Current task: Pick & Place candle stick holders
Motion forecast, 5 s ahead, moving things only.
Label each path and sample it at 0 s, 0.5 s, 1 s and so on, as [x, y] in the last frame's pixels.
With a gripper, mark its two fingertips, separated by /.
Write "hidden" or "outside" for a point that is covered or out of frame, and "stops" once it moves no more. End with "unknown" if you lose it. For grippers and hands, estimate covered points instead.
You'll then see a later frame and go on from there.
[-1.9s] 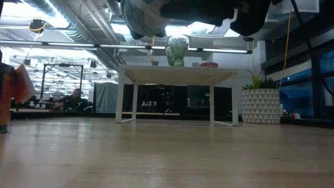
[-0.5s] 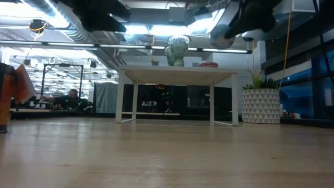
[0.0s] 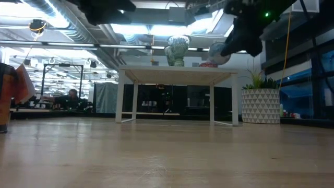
blue patterned ceramic candle holder: [219, 53] [212, 58] [207, 58] [204, 61] [204, 61] [204, 61] [205, 61] [208, 62] stops
robot's right gripper: [222, 53]/[223, 46] [215, 62]/[217, 54] [214, 65]/[217, 55] [214, 66]/[219, 58] [208, 54]/[214, 51] [191, 47]/[193, 45] [193, 55]/[193, 54] [200, 60]/[201, 60] [210, 62]/[210, 62] [229, 55]/[230, 55] [232, 62]/[232, 62]

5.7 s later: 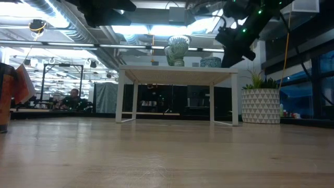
robot's left gripper: [131, 23]/[135, 10] [131, 23]/[135, 10] [131, 23]/[135, 10] [131, 22]/[135, 9] [132, 21]/[134, 3] [133, 22]/[134, 3] [128, 26]/[125, 1] [115, 21]/outside [119, 32]/[106, 7] [121, 19]/outside [121, 19]/outside
robot's right gripper: [220, 69]/[221, 69] [215, 70]/[216, 70] [229, 53]/[229, 53] [247, 20]/[247, 21] outside outside outside outside outside [253, 28]/[249, 32] [259, 28]/[255, 31]

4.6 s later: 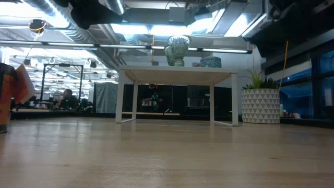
robot's left gripper: [121, 19]/outside [121, 19]/outside [121, 19]/outside [121, 19]/outside [121, 19]/outside [122, 18]/outside [123, 19]/[117, 1] [121, 23]/[116, 3] [119, 27]/[115, 7] [120, 28]/[119, 13] [126, 3]/outside
robot's right gripper: [253, 36]/[249, 39] [262, 26]/[258, 28] [267, 42]/[263, 43] [265, 70]/[262, 70] [274, 73]/[269, 73] [273, 74]/[268, 74] [269, 64]/[265, 65] [265, 73]/[262, 74] [265, 78]/[262, 79] stops

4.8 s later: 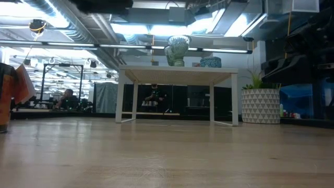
robot's left gripper: [127, 13]/[131, 6] outside [129, 3]/[130, 3] [105, 38]/[105, 38] [90, 42]/[89, 42] [119, 62]/[115, 47] [124, 74]/[122, 55] [122, 76]/[122, 63] [110, 84]/[110, 80] [107, 63]/[104, 50] [62, 46]/[51, 24]

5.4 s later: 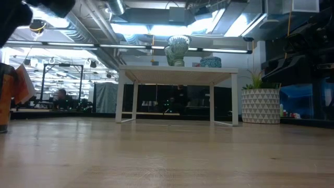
robot's left gripper: outside outside outside outside outside [9, 102]/outside [15, 102]/[4, 93] [5, 102]/outside [5, 102]/outside outside outside

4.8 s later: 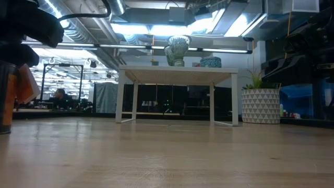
metal tin with orange tag: [5, 97] [5, 85] [24, 32] [66, 10] [98, 23] [130, 36] [148, 46] [146, 51] [145, 53] [146, 56] [146, 57]
robot's left gripper: outside outside [23, 40]/outside [69, 7]/outside [102, 17]/outside [131, 44]/[139, 32] [147, 51]/[157, 42] [141, 55]/[151, 48] [143, 63]/[152, 58] [141, 66]/[151, 62] [142, 66]/[152, 62]

